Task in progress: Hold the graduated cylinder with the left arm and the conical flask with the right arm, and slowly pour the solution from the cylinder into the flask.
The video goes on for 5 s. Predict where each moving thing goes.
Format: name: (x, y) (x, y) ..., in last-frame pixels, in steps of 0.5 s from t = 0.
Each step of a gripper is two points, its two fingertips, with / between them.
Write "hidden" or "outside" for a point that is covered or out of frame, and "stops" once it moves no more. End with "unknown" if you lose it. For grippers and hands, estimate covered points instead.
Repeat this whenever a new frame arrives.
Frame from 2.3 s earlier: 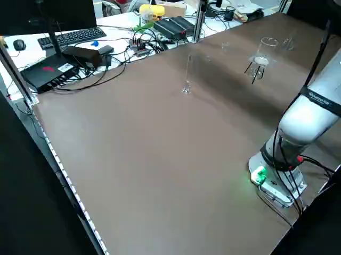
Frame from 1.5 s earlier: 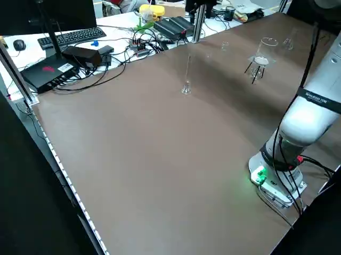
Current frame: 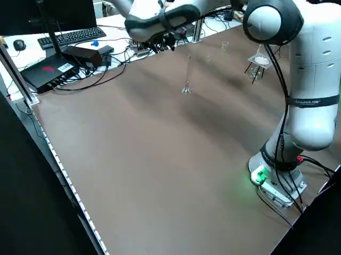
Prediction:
left gripper: (173, 50)/(162, 45) (178, 54)/(166, 44) (179, 60)/(169, 49) (181, 66)/(171, 55) (185, 69)/(175, 58) (189, 71)/(180, 60) (192, 72)/(183, 61) (194, 72)/(186, 63) (194, 72)/(187, 64) (193, 71)/(188, 66) (192, 70)/(189, 67)
right gripper: outside outside outside (298, 21)/(312, 27) (296, 25)/(309, 29) (294, 28)/(306, 32) (293, 29)/(304, 34) (291, 30)/(302, 36) (290, 30)/(300, 36) (290, 29)/(299, 36) (290, 30)/(297, 35)

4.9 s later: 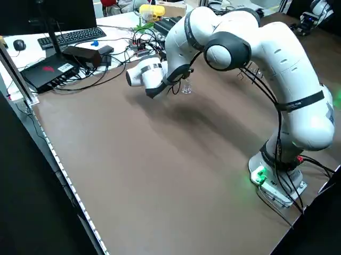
glass graduated cylinder: (189, 74) (188, 69) (194, 59) (203, 46) (212, 33) (224, 31) (235, 29) (245, 29) (249, 32) stops
glass conical flask: hidden hidden hidden hidden (290, 41) (290, 40) (289, 40) (290, 37) (291, 31) (292, 24) (294, 16)
left gripper: (192, 71)/(189, 68) (192, 67)/(189, 64) (199, 56)/(196, 53) (209, 42)/(205, 39) (219, 29)/(215, 25) (230, 29)/(227, 25) (240, 30)/(238, 25) (249, 31)/(247, 27) (253, 35)/(252, 29) (254, 36)/(252, 31) (254, 38)/(253, 32)
right gripper: (289, 29)/(298, 36) (291, 30)/(296, 35) (291, 31)/(296, 35) (291, 31)/(295, 35) (291, 31)/(295, 35) (291, 31)/(295, 34) (291, 30)/(295, 33) (291, 28)/(295, 30) (292, 22)/(296, 25) (293, 15)/(297, 18) (294, 8)/(298, 11)

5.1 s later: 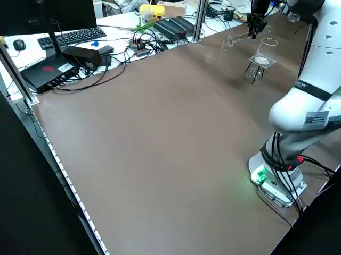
glass graduated cylinder: (250, 35) (252, 36) (252, 36) (251, 36) (251, 35) (251, 35) (251, 35) (250, 35) (248, 34) (246, 34) (239, 27)
left gripper: (254, 38)/(253, 32) (256, 40)/(255, 33) (255, 40)/(254, 33) (255, 40)/(254, 33) (255, 40)/(254, 33) (254, 40)/(253, 33) (254, 40)/(253, 33) (253, 39)/(252, 33) (253, 38)/(250, 32) (252, 36)/(248, 31) (244, 27)/(239, 24)
right gripper: (294, 6)/(298, 9) (293, 4)/(297, 6) (290, 3)/(294, 6) (290, 3)/(295, 6) (293, 3)/(297, 6) (296, 4)/(300, 7) (299, 5)/(303, 8) (300, 9)/(305, 12) (301, 15)/(305, 18) (302, 21)/(306, 24) (294, 31)/(298, 34)

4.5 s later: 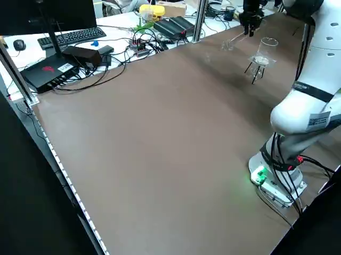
glass graduated cylinder: (246, 33) (239, 26) (224, 36) (209, 47) (196, 58) (193, 63) (191, 69) (190, 73) stops
left gripper: (251, 36)/(248, 31) (243, 27)/(239, 23) (229, 35)/(225, 32) (214, 45)/(210, 42) (202, 54)/(197, 51) (199, 61)/(195, 57) (196, 67)/(192, 64) (196, 70)/(191, 65) (192, 70)/(185, 63) (188, 67)/(178, 57) (199, 52)/(186, 46)
right gripper: (302, 21)/(306, 24) (293, 32)/(297, 35) (286, 34)/(290, 37) (279, 36)/(283, 39) (272, 37)/(277, 40) (270, 37)/(274, 40) (267, 37)/(271, 40) (266, 38)/(271, 40) (267, 37)/(271, 40) (268, 36)/(272, 39) (269, 35)/(274, 37)

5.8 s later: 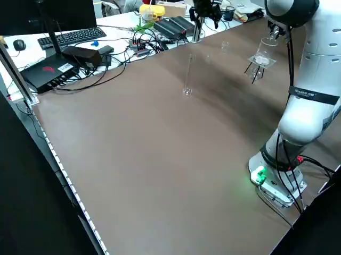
glass conical flask: (274, 33) (275, 29) (277, 25) (282, 15) (288, 4) (287, 14) (287, 23) (289, 31) (290, 36) (290, 37) (289, 39)
left gripper: (217, 28)/(199, 28) (216, 26)/(198, 26) (215, 24)/(197, 24) (216, 21)/(198, 21) (216, 18)/(199, 18) stops
right gripper: (272, 33)/(278, 35) (273, 29)/(279, 32) (273, 26)/(280, 28) outside outside outside (286, 14)/(292, 16) (289, 22)/(294, 24) (291, 25)/(297, 28) (292, 25)/(301, 28) (293, 24)/(305, 29)

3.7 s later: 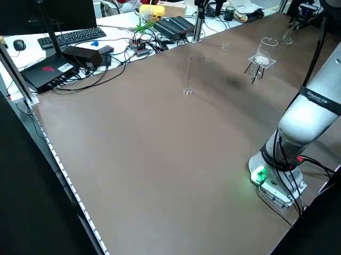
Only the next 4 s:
right gripper: (290, 25)/(295, 28) (291, 25)/(299, 28) (292, 25)/(303, 28) (293, 24)/(306, 29) outside outside outside outside outside

